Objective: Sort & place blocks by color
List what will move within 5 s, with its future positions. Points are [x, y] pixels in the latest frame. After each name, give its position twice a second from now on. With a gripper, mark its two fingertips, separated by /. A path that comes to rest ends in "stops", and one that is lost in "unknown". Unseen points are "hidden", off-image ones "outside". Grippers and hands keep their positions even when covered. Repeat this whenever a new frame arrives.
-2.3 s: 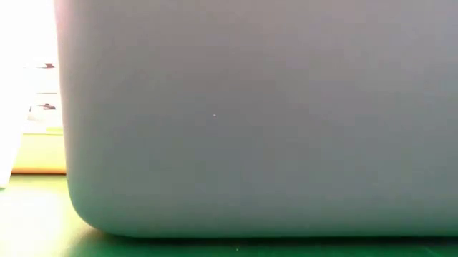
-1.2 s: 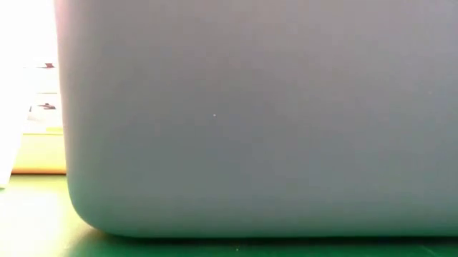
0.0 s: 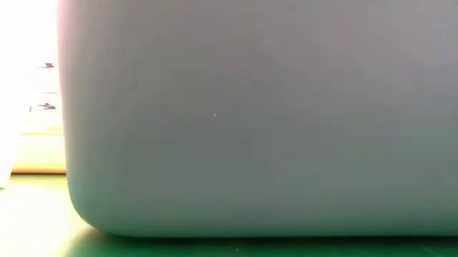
right gripper: outside outside outside outside outside [56, 96]/[63, 97] [34, 128]/[43, 128] [55, 107]/[63, 108] outside outside outside

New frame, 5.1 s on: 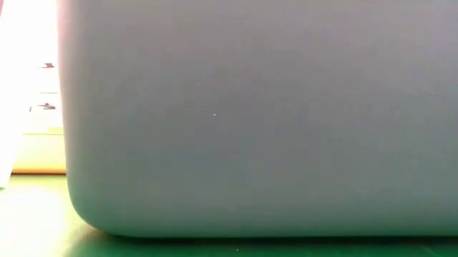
left gripper: outside outside outside outside outside outside outside [9, 60]/[0, 55] [12, 60]/[0, 55] [19, 62]/[0, 58] [9, 67]/[0, 60]

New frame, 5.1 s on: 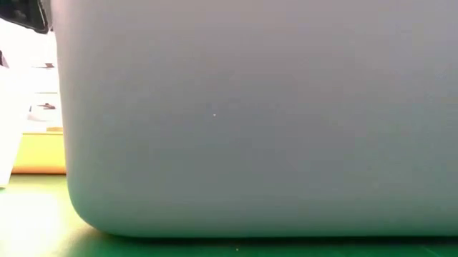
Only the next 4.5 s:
white plastic bin: [9, 127] [11, 127] [13, 127] [15, 126] [16, 126] stops
left gripper: [7, 69]/[0, 61] [18, 72]/[1, 65] [28, 76]/[2, 69] [34, 79]/[2, 71] outside outside outside outside outside outside

